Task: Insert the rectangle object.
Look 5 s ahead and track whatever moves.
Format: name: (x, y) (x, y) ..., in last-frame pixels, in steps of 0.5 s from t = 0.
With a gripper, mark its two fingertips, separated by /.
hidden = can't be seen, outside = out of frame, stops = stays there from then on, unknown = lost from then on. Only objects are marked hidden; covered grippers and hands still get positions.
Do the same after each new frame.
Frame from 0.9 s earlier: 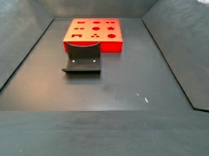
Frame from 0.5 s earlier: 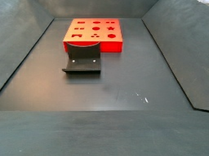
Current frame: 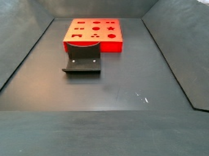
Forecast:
purple rectangular peg: hidden (101, 2) (96, 4) (92, 6) (87, 8) (84, 8) (83, 8) (82, 8) (81, 10) (80, 10) (81, 12)
robot gripper: outside outside outside outside (89, 4)/(86, 2) (86, 3)/(84, 2) (84, 3)/(82, 2) (82, 4)/(82, 3) (81, 6)/(81, 4) (80, 7)/(80, 5) (80, 9)/(81, 7)

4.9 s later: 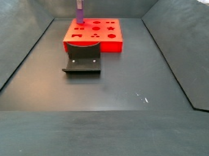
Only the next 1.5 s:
purple rectangular peg: (80, 12) (84, 12) (85, 16) (85, 18)
robot gripper: (79, 9)/(80, 7) (84, 9)/(85, 7) (84, 14)/(85, 12) (84, 17)/(85, 15)

